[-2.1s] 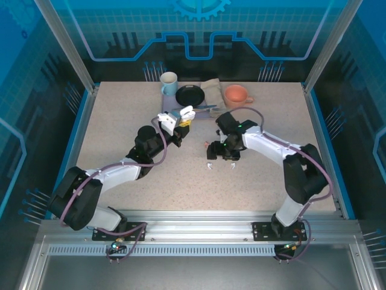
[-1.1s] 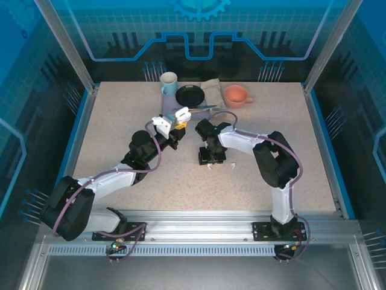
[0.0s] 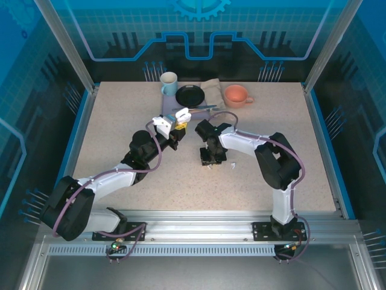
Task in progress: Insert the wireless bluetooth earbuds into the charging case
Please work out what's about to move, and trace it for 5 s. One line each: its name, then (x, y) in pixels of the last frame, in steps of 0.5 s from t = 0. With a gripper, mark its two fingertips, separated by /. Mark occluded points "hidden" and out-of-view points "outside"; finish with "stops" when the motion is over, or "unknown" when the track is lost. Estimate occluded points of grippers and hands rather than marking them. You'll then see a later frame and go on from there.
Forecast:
white charging case: (183, 115) (186, 118) (194, 115) (194, 112) (195, 111) (196, 110) (196, 109) (197, 109) (196, 109) stops
white earbud: (210, 166) hidden hidden (190, 109) hidden hidden hidden hidden hidden hidden (198, 108)
robot's left gripper: (182, 121)/(185, 123) (184, 124)/(187, 126) (193, 120)/(196, 123) (195, 115)/(198, 118) (195, 116)/(198, 118) (196, 116)/(198, 119) (196, 115)/(199, 118) (196, 114)/(199, 117) (196, 115)/(199, 118) (196, 113)/(199, 116) (195, 112)/(198, 114)
robot's right gripper: (207, 164)/(212, 164) (216, 139)/(222, 140) (209, 103)/(214, 103) (198, 100)/(202, 100) (191, 106)/(195, 106) (194, 109)/(197, 108) (195, 108)/(197, 108) (196, 108)/(198, 108) (194, 112)/(200, 110) (195, 108)/(205, 106) (204, 108)/(213, 111)

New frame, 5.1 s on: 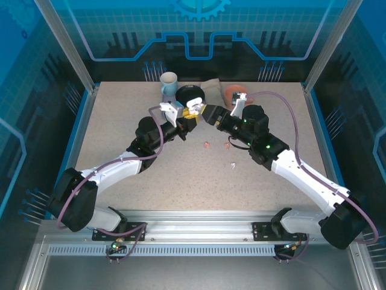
white charging case: (195, 106) (195, 106) (195, 106) (196, 107) (196, 107) (195, 106) (197, 108) (197, 108) (195, 112) (192, 113) (191, 114)
white earbud: (198, 108) (197, 108) hidden hidden hidden hidden hidden (194, 112) (192, 115) (189, 116) (189, 117)
robot's left gripper: (195, 111)/(198, 114) (195, 111)/(198, 114) (195, 112)/(198, 115) (196, 113)/(199, 115) (196, 113)/(199, 115) (195, 113)/(198, 115) (196, 113)/(199, 116) (196, 113)/(199, 116) (195, 118)/(198, 120) (191, 118)/(194, 121) (191, 120)/(194, 123)
robot's right gripper: (203, 108)/(212, 112) (197, 112)/(204, 116) (193, 109)/(200, 113) (196, 109)/(203, 113) (194, 113)/(202, 117) (192, 113)/(200, 117) (191, 106)/(199, 109) (195, 103)/(203, 107) (235, 118)/(246, 124) (233, 160)/(245, 162) (229, 163)/(240, 163)

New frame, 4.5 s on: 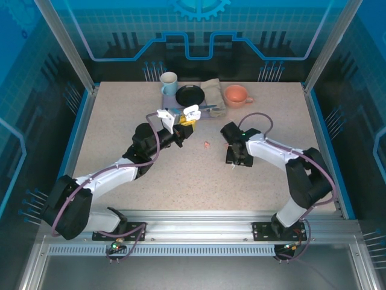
white earbud: (233, 165) (233, 165) (233, 165) (233, 165) (233, 165) hidden hidden hidden hidden (198, 111) (198, 111)
robot's right gripper: (233, 161)/(245, 162) (229, 163)/(240, 164) (228, 163)/(238, 164) (229, 163)/(236, 164) (231, 163)/(237, 164) (232, 161)/(237, 162) (229, 139)/(234, 140) (217, 96)/(223, 96) (200, 104)/(205, 101) (201, 107)/(205, 104) (201, 107)/(205, 104)

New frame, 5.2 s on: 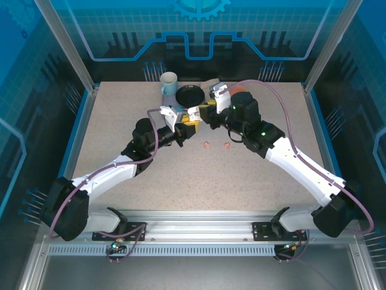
robot's right gripper: (201, 107)/(205, 105) (200, 108)/(204, 106) (200, 109)/(203, 107) (196, 113)/(202, 108) (199, 110)/(214, 102) (213, 90)/(226, 88) (201, 103)/(211, 101) (194, 108)/(204, 106) (197, 112)/(207, 109) (203, 109)/(213, 108) (202, 109)/(211, 109)

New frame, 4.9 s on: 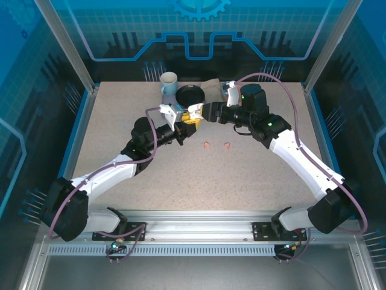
white earbud: (199, 110) (199, 109) (201, 107) (201, 109) (203, 109) (203, 109) (205, 107) (207, 106) (206, 108) (202, 107) (200, 107)
robot's right gripper: (202, 109)/(212, 109) (201, 108)/(210, 108) (204, 105)/(212, 105) (204, 107)/(211, 107) (204, 107)/(210, 108) (205, 107)/(208, 107) (207, 106)/(210, 106) (211, 101)/(214, 101) (207, 105)/(210, 103) (206, 106)/(212, 104) (203, 104)/(213, 106)

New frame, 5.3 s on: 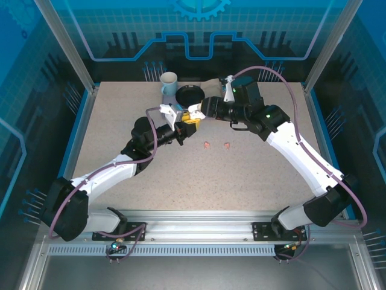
white earbud: (200, 108) (198, 108) (198, 108) (197, 109) (202, 108) (205, 105) (205, 111) (205, 114) (204, 115) hidden hidden
robot's right gripper: (203, 106)/(212, 108) (202, 105)/(211, 107) (201, 106)/(209, 107) (200, 107)/(207, 108) (205, 105)/(208, 105) (209, 102)/(211, 100) (205, 115)/(207, 112) (209, 109)/(211, 107) (209, 111)/(211, 109) (207, 113)/(209, 111) (202, 113)/(205, 108)

